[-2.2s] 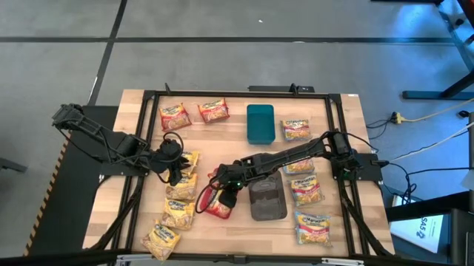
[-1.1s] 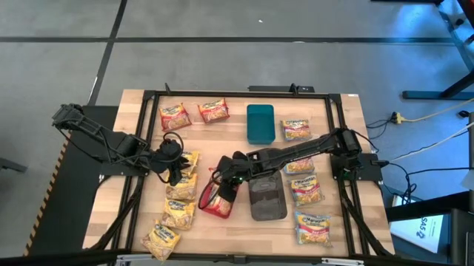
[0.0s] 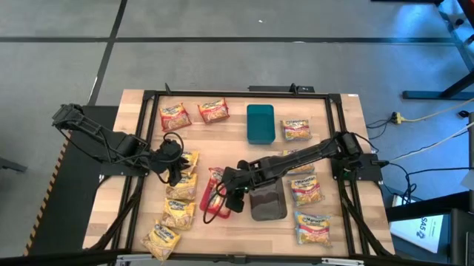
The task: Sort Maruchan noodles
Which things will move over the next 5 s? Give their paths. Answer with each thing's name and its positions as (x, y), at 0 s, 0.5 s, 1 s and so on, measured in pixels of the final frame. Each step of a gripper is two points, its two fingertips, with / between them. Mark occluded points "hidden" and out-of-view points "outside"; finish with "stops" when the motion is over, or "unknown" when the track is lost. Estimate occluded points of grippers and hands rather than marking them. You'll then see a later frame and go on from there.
red Maruchan noodle packet: (221, 201) (221, 201) (221, 201) (220, 198) (217, 187) (213, 174) (211, 171) (211, 176) stops
robot's left gripper: (189, 163)/(190, 167) (189, 163)/(190, 167) (189, 163)/(190, 167) (189, 163)/(190, 167) (189, 163)/(190, 167) (189, 163)/(190, 167) (189, 163)/(190, 167) (188, 169)/(189, 173) (197, 172)/(198, 177) (200, 168)/(201, 173) (201, 179)/(201, 184)
robot's right gripper: (229, 193)/(231, 187) (228, 197)/(231, 189) (227, 193)/(228, 191) (226, 188)/(226, 188) (222, 180)/(222, 180) (221, 166)/(221, 166) (219, 167)/(219, 167) (218, 172)/(218, 172) stops

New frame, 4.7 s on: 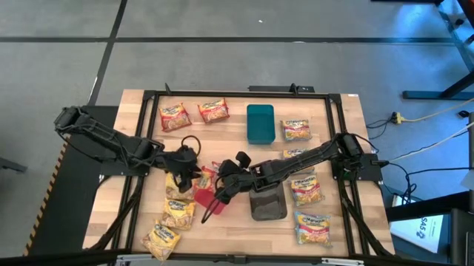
robot's left gripper: (202, 172)/(202, 177) (203, 177)/(203, 182) (204, 173)/(204, 178) (206, 173)/(206, 173) (211, 170)/(211, 170) (216, 177)/(216, 177) stops
robot's right gripper: (219, 173)/(219, 173) (220, 174)/(220, 174) (218, 173)/(218, 173) (219, 174)/(219, 174) (219, 178)/(219, 178) (221, 184)/(223, 180) (223, 184)/(226, 179) (224, 189)/(226, 184) (224, 190)/(226, 185) (227, 188)/(229, 184) (221, 191)/(224, 187)

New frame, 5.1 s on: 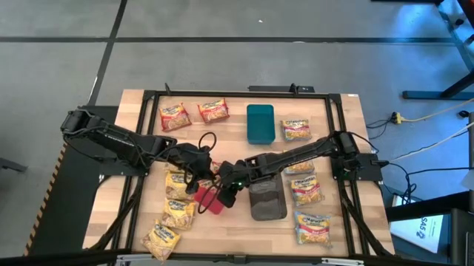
red Maruchan noodle packet: (208, 178) (208, 174) (208, 174) (208, 180) (210, 184) (212, 188) (213, 191) (213, 193) (213, 190) (211, 181) (210, 178)
robot's left gripper: (217, 179)/(217, 179) (218, 176)/(218, 176) (219, 175)/(218, 177) (217, 172)/(216, 176) (198, 185)/(198, 188) (202, 187)/(202, 190) (203, 186)/(203, 189) (206, 188)/(205, 191) (206, 186)/(206, 186) (210, 178)/(210, 178) (212, 177)/(212, 177)
robot's right gripper: (222, 191)/(224, 187) (223, 191)/(223, 190) (222, 193)/(223, 191) (222, 193)/(224, 190) (215, 183)/(216, 180) (216, 178)/(218, 175) (217, 182)/(218, 179) (218, 183)/(219, 180) (220, 180)/(220, 180) (221, 182)/(221, 182) (221, 184)/(221, 184)

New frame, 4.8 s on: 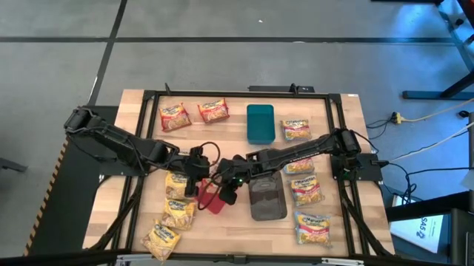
red Maruchan noodle packet: (210, 178) (210, 178) (210, 180) (210, 189) stops
robot's left gripper: (210, 177)/(210, 177) (212, 176)/(212, 176) (212, 173)/(212, 176) (213, 171)/(213, 174) (204, 152)/(205, 155) (186, 152)/(186, 155) (186, 141)/(187, 144) (179, 126)/(181, 128) (168, 115)/(172, 116) (161, 118)/(167, 119) (164, 123)/(169, 123)
robot's right gripper: (221, 184)/(221, 184) (221, 184)/(221, 184) (221, 189)/(221, 189) (224, 193)/(224, 193) (217, 165)/(217, 165) (257, 139)/(257, 139) (262, 145)/(262, 145) (254, 139)/(254, 139) (251, 136)/(256, 129) (251, 139)/(257, 130) (251, 140)/(256, 131)

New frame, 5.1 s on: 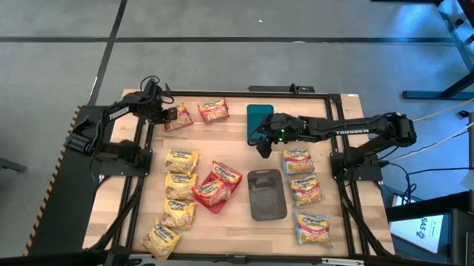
red Maruchan noodle packet: (211, 192) (211, 192) (211, 192) (211, 192) (211, 192) (211, 192) (212, 192) (215, 187) (218, 185) stops
red Maruchan noodle packet: (177, 117) (177, 117) (180, 116) (186, 117) (196, 139) (202, 158) (204, 178) (207, 191) (210, 195) (212, 195) (214, 195)
robot's left gripper: (166, 123)/(171, 123) (167, 123)/(170, 123) (172, 121)/(172, 121) (181, 120)/(181, 120) (190, 142)/(190, 142) (196, 164)/(196, 164) (200, 183)/(200, 183) (204, 193)/(204, 193) stops

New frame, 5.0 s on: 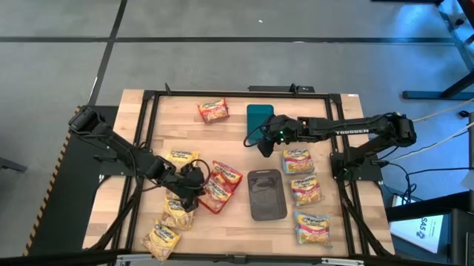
robot's left gripper: (205, 191)/(205, 194) (204, 187)/(205, 191) (202, 197)/(202, 201) (204, 197)/(204, 200) (209, 190)/(209, 190) (214, 190)/(214, 190) (201, 153)/(202, 155) (203, 121)/(205, 124) stops

